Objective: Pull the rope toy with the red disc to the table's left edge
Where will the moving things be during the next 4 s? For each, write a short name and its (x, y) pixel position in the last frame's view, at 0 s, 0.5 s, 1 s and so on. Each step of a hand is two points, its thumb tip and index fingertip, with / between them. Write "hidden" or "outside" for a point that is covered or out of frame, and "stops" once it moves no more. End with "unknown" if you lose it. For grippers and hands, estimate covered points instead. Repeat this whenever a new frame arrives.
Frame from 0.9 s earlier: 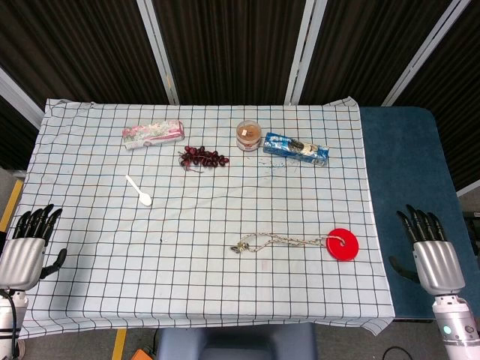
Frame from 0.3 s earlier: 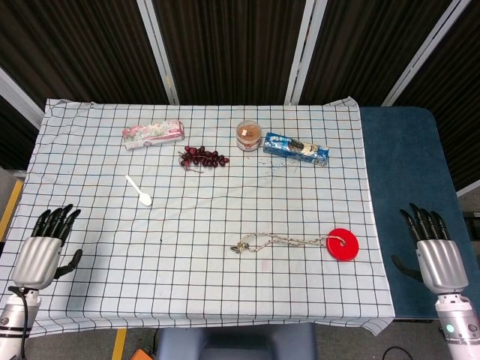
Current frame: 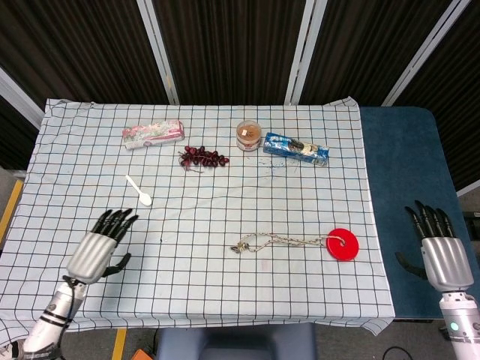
rope toy with red disc: (300, 243) (300, 243) (300, 243) (300, 243) (300, 243) (291, 242) (175, 234) (65, 224) (77, 229)
left robot hand: (129, 254)/(138, 216) (200, 259)/(217, 226) (239, 255)/(256, 226) (246, 247)/(256, 229) (247, 242)/(251, 229) (228, 238)/(231, 225) (106, 227)/(105, 219) outside (47, 209)/(44, 203)
right robot hand: (396, 253)/(406, 207) (415, 255)/(430, 208) (430, 257)/(449, 212) (435, 257)/(456, 211) (436, 256)/(457, 211) (432, 256)/(452, 211) (420, 255)/(438, 210) (413, 254)/(429, 209) (413, 255)/(427, 210)

